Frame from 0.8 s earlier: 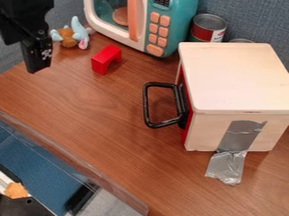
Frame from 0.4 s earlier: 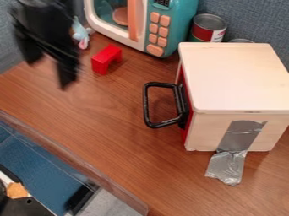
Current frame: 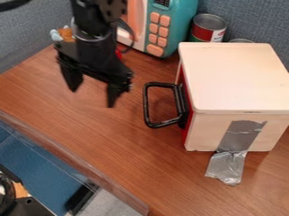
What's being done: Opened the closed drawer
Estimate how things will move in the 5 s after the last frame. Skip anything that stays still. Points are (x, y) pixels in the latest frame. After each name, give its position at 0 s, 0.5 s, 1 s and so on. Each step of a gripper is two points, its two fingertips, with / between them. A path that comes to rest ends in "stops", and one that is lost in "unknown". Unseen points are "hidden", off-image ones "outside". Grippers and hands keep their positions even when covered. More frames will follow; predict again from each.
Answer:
wooden drawer with red front and black handle: (217, 100) (217, 100) (217, 100) (217, 100) (217, 100) (214, 100) (201, 100) (186, 101) (170, 101) (156, 102) (156, 102)
black robot gripper: (74, 92)/(111, 107) (92, 95)/(128, 107) (110, 99)/(146, 107) (128, 102)/(164, 107) (133, 111)/(159, 113) (133, 117)/(148, 118) (123, 112)/(131, 113) (106, 113)/(114, 114) (89, 114)/(98, 115) (73, 117)/(84, 118) (61, 93)/(91, 103)

